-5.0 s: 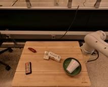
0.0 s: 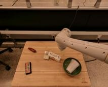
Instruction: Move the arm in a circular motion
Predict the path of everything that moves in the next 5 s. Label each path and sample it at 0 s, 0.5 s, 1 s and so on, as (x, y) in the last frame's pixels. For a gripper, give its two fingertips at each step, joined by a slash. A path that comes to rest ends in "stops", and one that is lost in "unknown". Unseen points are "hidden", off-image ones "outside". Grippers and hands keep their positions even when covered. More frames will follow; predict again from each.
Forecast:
robot's right gripper: (63, 56)/(58, 45) (63, 56)/(58, 46) (65, 57)/(59, 47) (64, 58)/(58, 48) (60, 55)/(55, 47) (61, 55)/(57, 48) (55, 52)/(54, 50) (55, 52)/(53, 50) (52, 49)/(51, 49) (46, 51)/(45, 50) (46, 56)/(46, 55)

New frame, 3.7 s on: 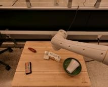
robot's right gripper: (54, 51)/(53, 49) (49, 49)/(49, 49) (45, 53)/(44, 52) (51, 57)/(50, 57) (62, 59)/(61, 58) (71, 57)/(71, 57) (71, 52)/(70, 52) (65, 50)/(65, 50) (54, 50)/(53, 49) (44, 54)/(43, 53) (45, 59)/(44, 58)

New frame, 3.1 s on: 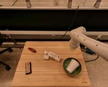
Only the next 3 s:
robot's right gripper: (71, 52)/(70, 51) (63, 50)/(62, 50) (51, 50)/(51, 50) (43, 55)/(42, 54) (47, 59)/(46, 59) (59, 63)/(58, 62) (68, 59)/(68, 59)

